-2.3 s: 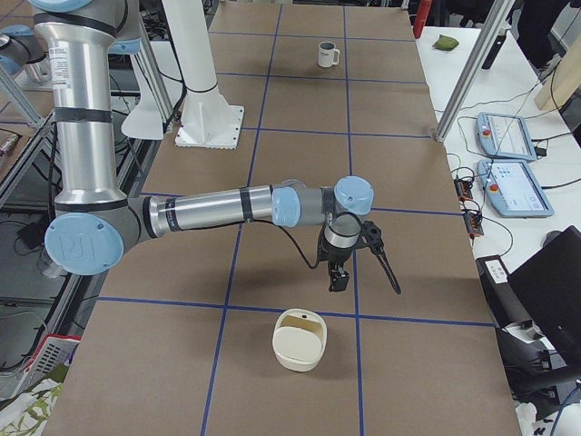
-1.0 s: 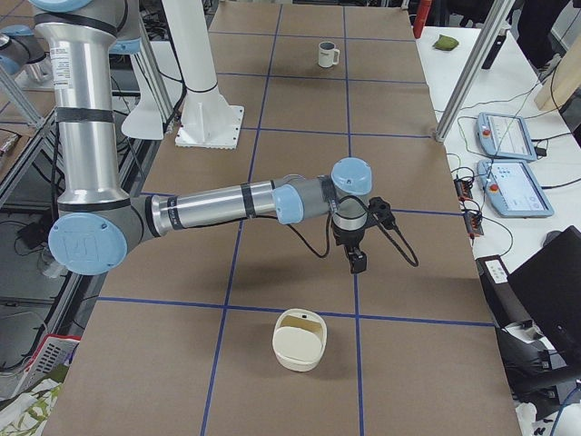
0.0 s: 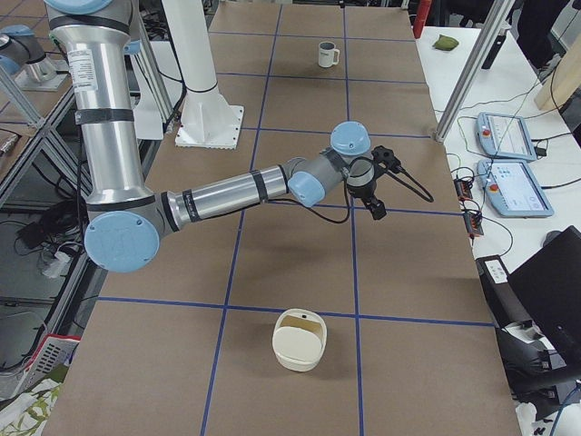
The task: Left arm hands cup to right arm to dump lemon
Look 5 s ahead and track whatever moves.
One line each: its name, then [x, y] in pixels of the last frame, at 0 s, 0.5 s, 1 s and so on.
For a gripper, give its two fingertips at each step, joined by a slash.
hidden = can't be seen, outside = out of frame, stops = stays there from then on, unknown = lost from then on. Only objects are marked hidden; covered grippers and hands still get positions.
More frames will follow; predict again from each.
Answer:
white mug: [328, 54] [328, 54] [327, 54] [326, 54] [327, 53] [329, 49] [341, 48] [360, 47] [363, 57] [366, 68] [368, 79]
robot's left gripper: [347, 9]/[342, 15] [340, 29]/[337, 35] [333, 39]/[330, 46] [328, 44]/[326, 49] [327, 48]/[326, 48] [329, 42]/[328, 42] [340, 39]/[340, 39] [353, 43]/[353, 43] [362, 60]/[362, 60] [361, 71]/[362, 71] [360, 74]/[360, 74]
robot's right gripper: [358, 193]/[376, 212] [357, 176]/[374, 195] [356, 174]/[374, 193] [356, 174]/[373, 193] [356, 174]/[373, 193] [359, 163]/[379, 179] [365, 149]/[382, 161] [361, 116]/[378, 124] [357, 98]/[372, 105] [353, 96]/[366, 101] [347, 90]/[360, 92]

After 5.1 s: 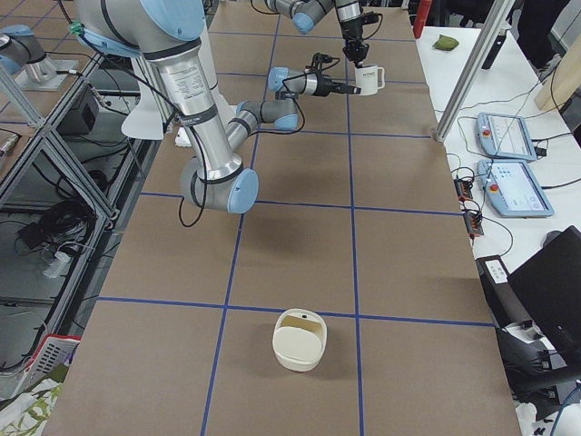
white mug: [369, 80] [361, 84] [357, 85] [352, 86] [350, 86] [349, 86] [349, 86] [354, 85] [362, 86] [374, 103] [372, 119]
robot's left gripper: [359, 75]/[360, 75] [353, 79]/[354, 79] [348, 80]/[348, 80] [344, 80]/[345, 80] [341, 80]/[342, 80] [341, 80]/[341, 80] [338, 77]/[345, 77] [346, 57]/[356, 57] [353, 45]/[361, 46] [356, 34]/[358, 38] [353, 22]/[351, 29]
robot's right gripper: [346, 89]/[360, 91] [345, 88]/[359, 90] [344, 89]/[358, 91] [344, 89]/[357, 91] [344, 89]/[357, 91] [344, 90]/[356, 92] [344, 90]/[356, 92] [346, 87]/[357, 90] [357, 87]/[367, 96] [370, 101]/[377, 114] [370, 116]/[376, 132]

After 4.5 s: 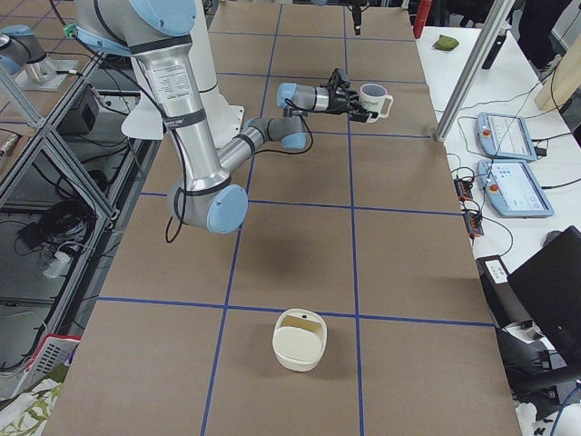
white mug: [374, 103] [372, 119] [356, 156] [338, 197] [320, 238] [310, 264] [302, 283] [303, 283] [301, 284] [298, 285] [295, 287]
yellow-green lemon: hidden hidden hidden hidden [313, 246] hidden hidden hidden hidden [298, 329] hidden
robot's left gripper: [356, 34]/[358, 38] [353, 22]/[351, 29] [350, 19]/[347, 26] [348, 13]/[343, 21] stops
robot's right gripper: [370, 101]/[377, 114] [370, 117]/[376, 132] [354, 141]/[360, 160] [340, 170]/[346, 194] [326, 218]/[329, 247] [310, 255]/[310, 283] [309, 267]/[308, 288] [310, 273]/[309, 284] [309, 275]/[309, 274] [303, 282]/[303, 272] [301, 284]/[301, 274]

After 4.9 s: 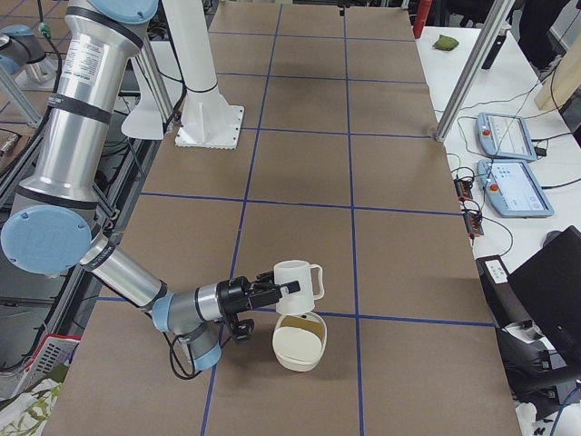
white mug: [296, 288] [292, 283] [292, 275] [301, 264] [322, 246] [350, 225] [373, 190] [395, 154] [397, 132] [389, 115] [382, 99]
robot's left gripper: [348, 11]/[342, 18] [348, 11]/[342, 18] [347, 12]/[342, 19] [347, 12]/[342, 19] [347, 12]/[342, 19] [347, 13]/[342, 20] [348, 13]/[344, 19] [351, 14]/[351, 18] [353, 23]/[358, 25] [353, 33]/[360, 35] [360, 54]/[369, 55]
robot's right gripper: [301, 285]/[302, 274] [296, 276]/[295, 275] [296, 263]/[295, 276] [301, 248]/[303, 273] [320, 231]/[326, 260] [353, 211]/[363, 236] [384, 180]/[396, 201] [394, 152]/[408, 166] [390, 129]/[403, 138] [385, 109]/[397, 115] [376, 97]/[387, 101]

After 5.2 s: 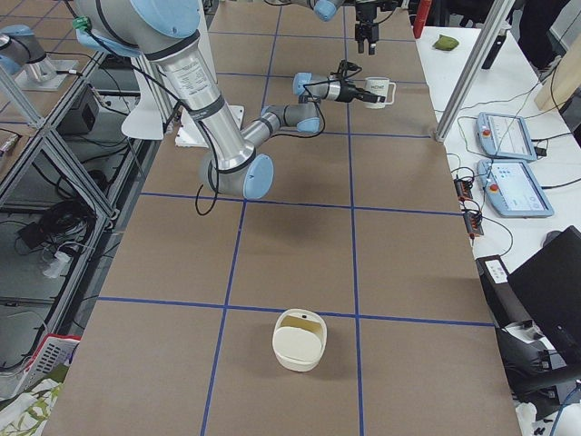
white mug: [379, 93] [375, 89] [371, 86] stops
robot's left gripper: [362, 57]/[372, 58] [363, 61]/[373, 63] [360, 67]/[369, 69] [358, 73]/[364, 75] [358, 76]/[362, 76] stops
robot's right gripper: [373, 95]/[383, 100] [368, 93]/[378, 96] [366, 88]/[375, 91] [365, 87]/[375, 89] [365, 87]/[375, 90] [365, 87]/[374, 90] [364, 86]/[373, 89] [363, 87]/[372, 90] [356, 86]/[366, 89] [339, 86]/[348, 90] [323, 75]/[333, 81]

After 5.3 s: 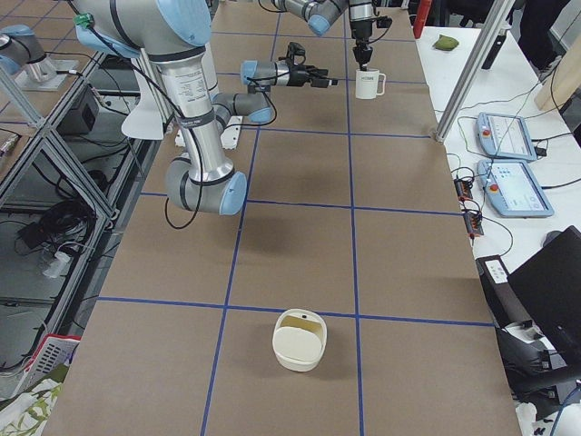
white mug: [369, 84] [370, 82] [372, 78] [372, 74] [367, 67] [353, 59] [339, 51] [330, 49] stops
robot's left gripper: [363, 77]/[363, 77] [363, 76]/[364, 77] [366, 74]/[366, 74] [367, 67]/[367, 67] [365, 61]/[365, 61] [355, 50]/[355, 51] [340, 43]/[340, 44] [329, 41]/[329, 41] [327, 40]/[326, 41] [328, 38]/[327, 41] [337, 13]/[334, 21]
robot's right gripper: [328, 73]/[337, 82] [342, 77]/[352, 87] [365, 88]/[375, 99] [382, 110]/[391, 123] [389, 133]/[398, 148] [389, 152]/[398, 171] [390, 172]/[399, 195] [393, 187]/[402, 213] [392, 193]/[402, 220] [391, 198]/[400, 224] [394, 214]/[404, 242]

